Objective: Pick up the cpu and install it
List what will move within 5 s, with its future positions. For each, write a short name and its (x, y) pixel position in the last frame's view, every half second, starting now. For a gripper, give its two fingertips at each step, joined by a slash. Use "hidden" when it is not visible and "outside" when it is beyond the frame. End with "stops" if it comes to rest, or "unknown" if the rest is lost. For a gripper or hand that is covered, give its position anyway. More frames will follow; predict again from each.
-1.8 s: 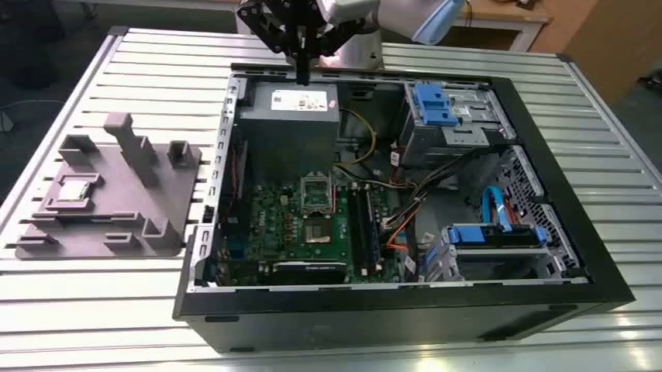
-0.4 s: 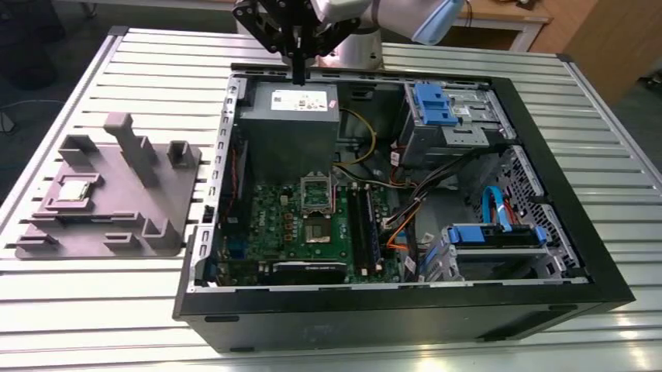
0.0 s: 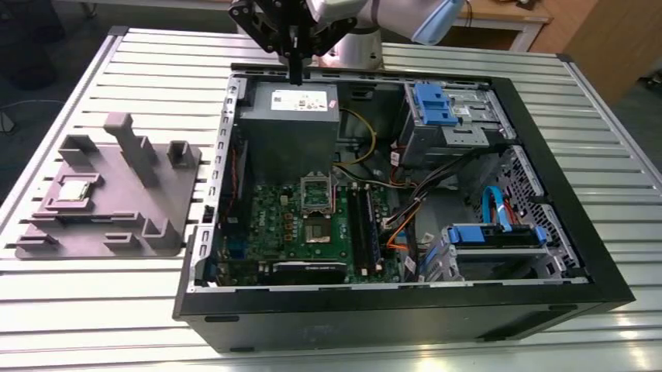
gripper: (298, 85)/(298, 85) (296, 85)/(295, 85) (293, 85)/(293, 85) (293, 85)/(293, 85) (291, 85)/(291, 85) (284, 86)/(284, 86) (273, 86)/(273, 86) (261, 86)/(261, 86) (249, 86)/(249, 86) (237, 86)/(237, 86) (228, 86)/(227, 86)

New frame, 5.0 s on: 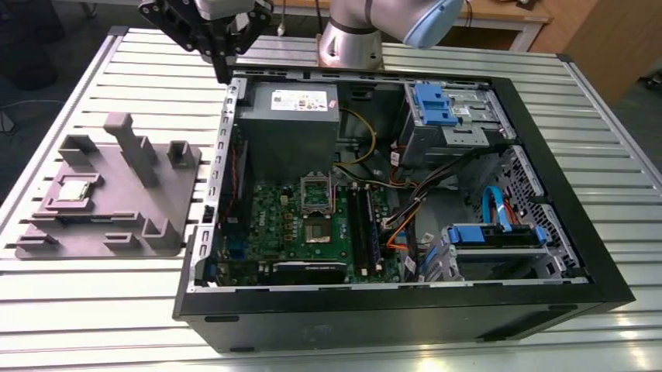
gripper: (228, 86)/(227, 86) (218, 86)/(218, 86) (209, 86)/(209, 86) (199, 86)/(199, 86) (190, 87)/(190, 87) (190, 87)/(190, 87) (190, 87)/(190, 87) (188, 87)/(188, 87) (180, 87)/(180, 87) (168, 88)/(168, 88) (157, 89)/(156, 89)

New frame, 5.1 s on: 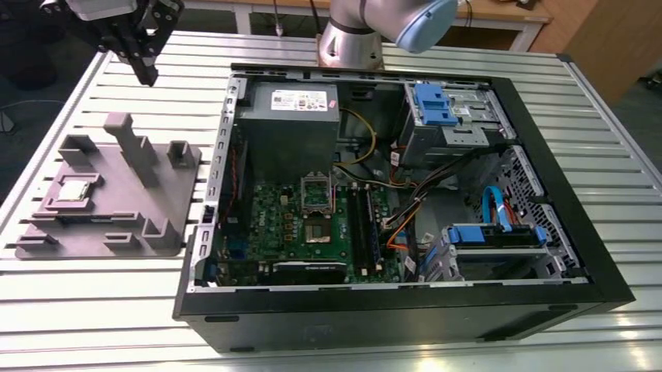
gripper: (154, 89)/(154, 89) (141, 90)/(141, 90) (126, 90)/(126, 90) (110, 92)/(110, 92) (95, 94)/(95, 94) (80, 97)/(80, 97) (66, 100)/(66, 100) (55, 103)/(55, 102) (45, 105)/(45, 105) (37, 108)/(37, 108) (36, 108)/(36, 108)

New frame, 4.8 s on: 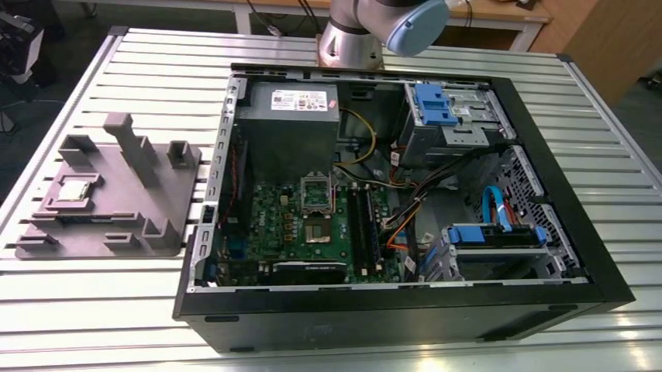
gripper: (36, 108)/(36, 108) (36, 108)/(36, 108) (35, 113)/(35, 113) (36, 122)/(36, 122) (35, 133)/(35, 133) (35, 143)/(35, 143) (39, 148)/(39, 148) (43, 153)/(43, 153) (47, 157)/(47, 157) (50, 162)/(50, 162) (54, 166)/(54, 166)

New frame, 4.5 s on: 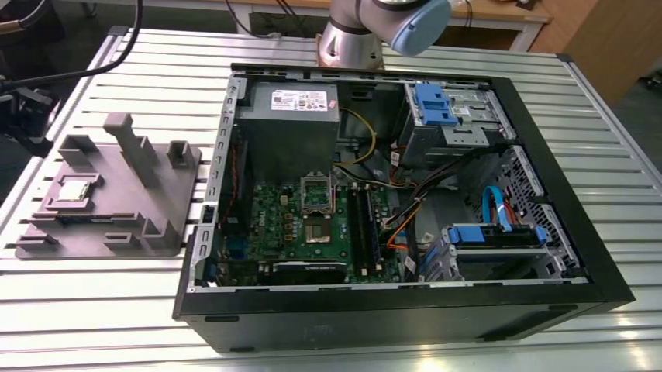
gripper: (50, 162)/(50, 162) (54, 166)/(54, 166) (56, 170)/(56, 170) (58, 174)/(58, 174) (61, 178)/(61, 178) (63, 180)/(63, 180) (65, 182)/(65, 182) (67, 184)/(67, 184) stops

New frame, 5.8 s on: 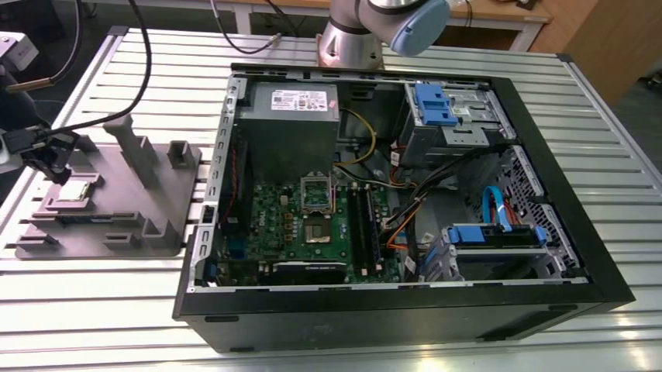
gripper: (70, 188)/(70, 188) (71, 189)/(71, 189) (71, 189)/(71, 189) (71, 189)/(71, 189) (74, 192)/(73, 192) (75, 194)/(75, 194) (78, 193)/(78, 193) (79, 195)/(79, 195) (79, 196)/(79, 196) (86, 196)/(73, 196) (91, 196)/(67, 195)

